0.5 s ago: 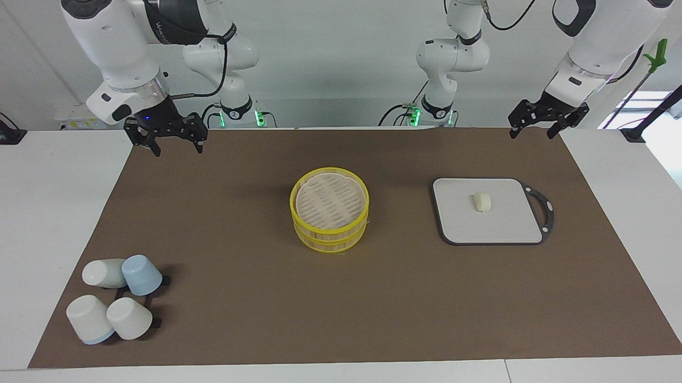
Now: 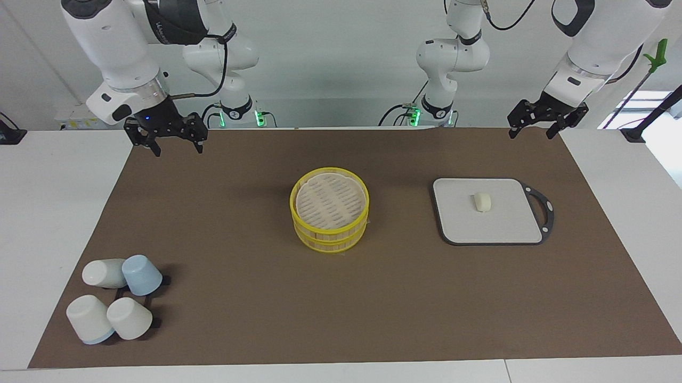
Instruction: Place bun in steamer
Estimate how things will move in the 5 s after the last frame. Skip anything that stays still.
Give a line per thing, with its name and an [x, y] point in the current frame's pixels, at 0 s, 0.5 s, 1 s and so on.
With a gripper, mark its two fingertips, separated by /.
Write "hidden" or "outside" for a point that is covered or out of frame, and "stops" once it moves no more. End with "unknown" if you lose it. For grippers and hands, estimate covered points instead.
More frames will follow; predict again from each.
yellow-rimmed woven steamer lid: [329, 201] [329, 201] [329, 201] [329, 201] [329, 201] [329, 201] [275, 203] [196, 212] [185, 217] [208, 219] [254, 212]
small white bun: [483, 201] [483, 201] [483, 201] [483, 201] [483, 201] [488, 200] [496, 174] [387, 187] [343, 207] stops
robot's left gripper: [514, 136]/[548, 136] [509, 144]/[542, 143] [477, 183]/[504, 183] [469, 196]/[495, 197] [475, 199]/[486, 199] [479, 197]/[489, 197] [484, 169]/[496, 168] [376, 185]/[386, 182] [334, 209]/[344, 206] [329, 210]/[352, 203] [403, 191]/[430, 181]
robot's right gripper: [160, 154]/[199, 151] [238, 147]/[275, 141] [348, 195]/[380, 191] [354, 202]/[384, 198] [357, 205]/[376, 202] [365, 203]/[368, 203] [311, 198]/[314, 198] [237, 199]/[240, 198] [225, 202]/[227, 201] [227, 201]/[229, 200] [298, 201]/[301, 200]

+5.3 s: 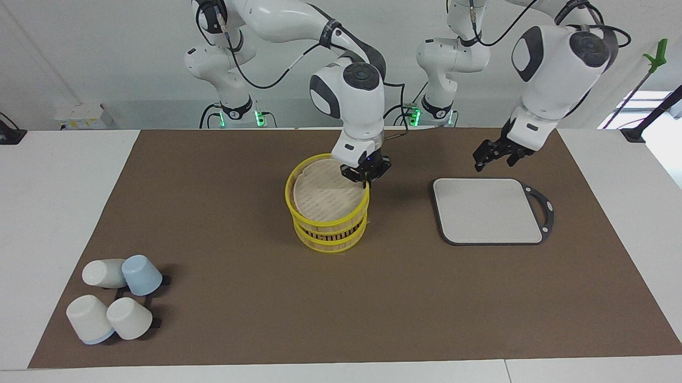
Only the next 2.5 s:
robot's left gripper: [483, 168]/[512, 163] [500, 142]/[532, 140] [503, 139]/[535, 138] [509, 142]/[543, 140] [514, 137]/[550, 137] [516, 138]/[552, 136]
robot's right gripper: [366, 188]/[369, 188] [362, 203]/[364, 203] [365, 201]/[368, 201] [364, 201]/[374, 199] [326, 198]/[359, 195] [209, 165]/[246, 163]

